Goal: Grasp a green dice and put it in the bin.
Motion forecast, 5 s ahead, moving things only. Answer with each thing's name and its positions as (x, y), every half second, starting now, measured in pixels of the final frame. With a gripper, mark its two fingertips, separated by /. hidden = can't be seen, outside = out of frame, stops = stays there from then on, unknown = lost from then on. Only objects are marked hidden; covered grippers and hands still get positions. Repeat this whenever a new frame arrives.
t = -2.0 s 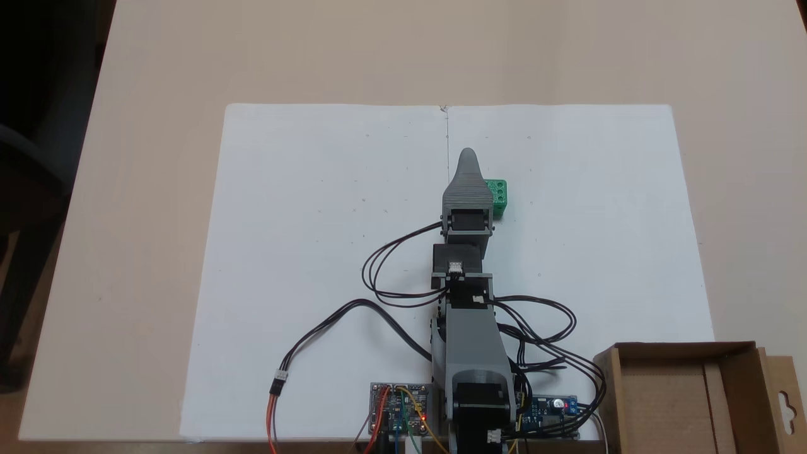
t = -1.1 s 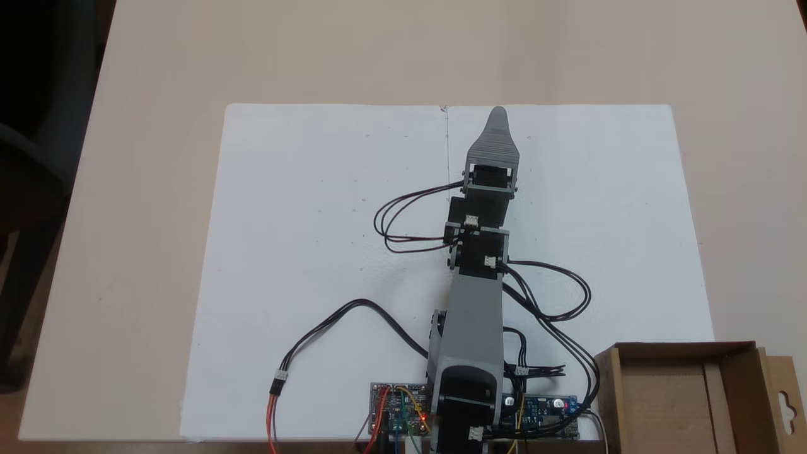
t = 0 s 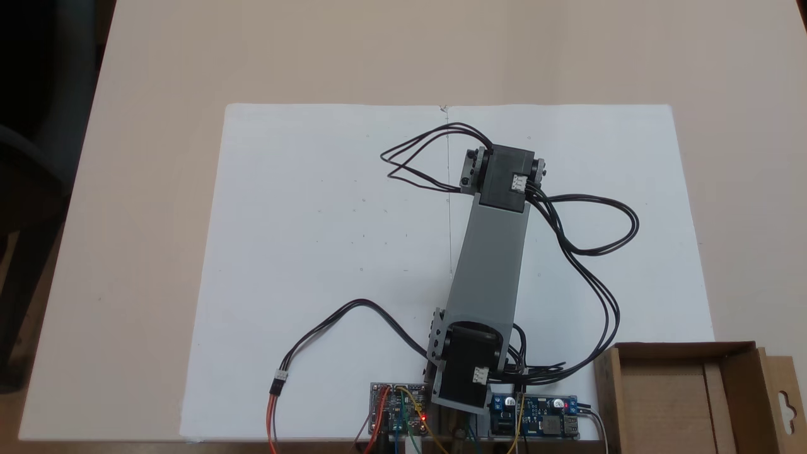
gripper: (502, 143)/(490, 190) (523, 148)/(499, 189) (533, 150)/(506, 186) (527, 147)/(502, 183) (523, 139)/(503, 177) (511, 146)/(493, 183) (512, 146)/(494, 183) (510, 157)/(492, 191) (500, 178)/(491, 195) (514, 128)/(507, 149) (570, 120)/(557, 141)

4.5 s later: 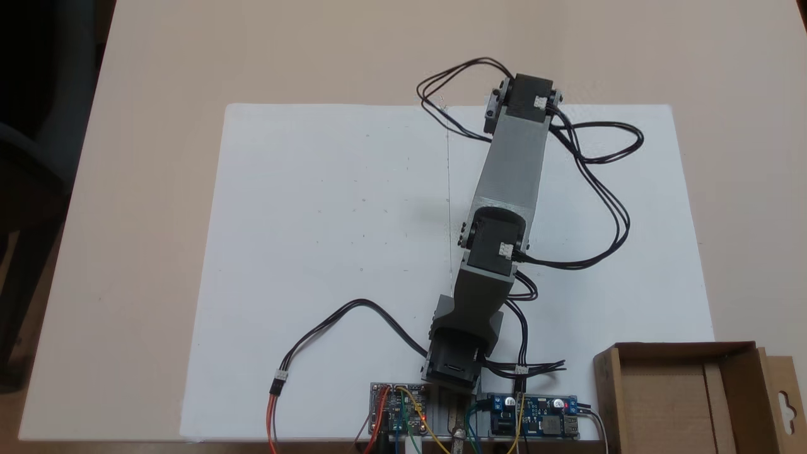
gripper: (514, 128)/(507, 149) (570, 120)/(557, 141) (718, 225)/(689, 235) (752, 357)/(719, 350) (756, 395)/(725, 384) (778, 404)/(721, 383) (765, 209)/(704, 231) (551, 39)/(534, 90) outside/(466, 43) (457, 87)/(454, 131) (467, 72)/(461, 109)

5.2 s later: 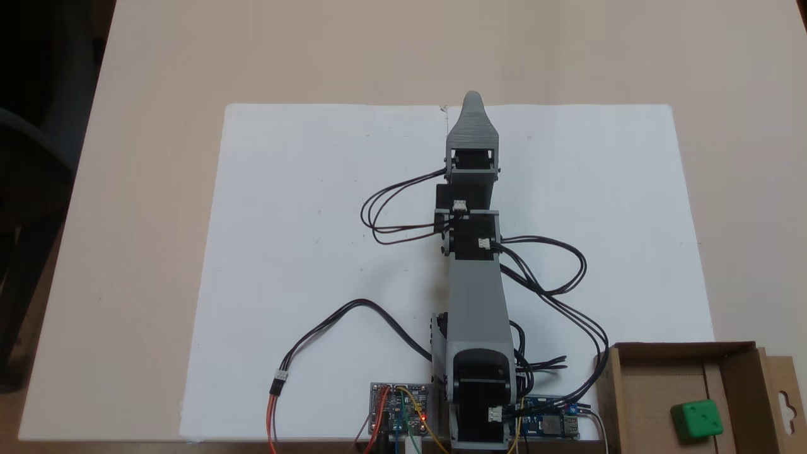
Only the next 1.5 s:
gripper: (470, 73)/(464, 106) (471, 110)/(462, 135) (473, 145)/(464, 163) (485, 152)/(474, 152)

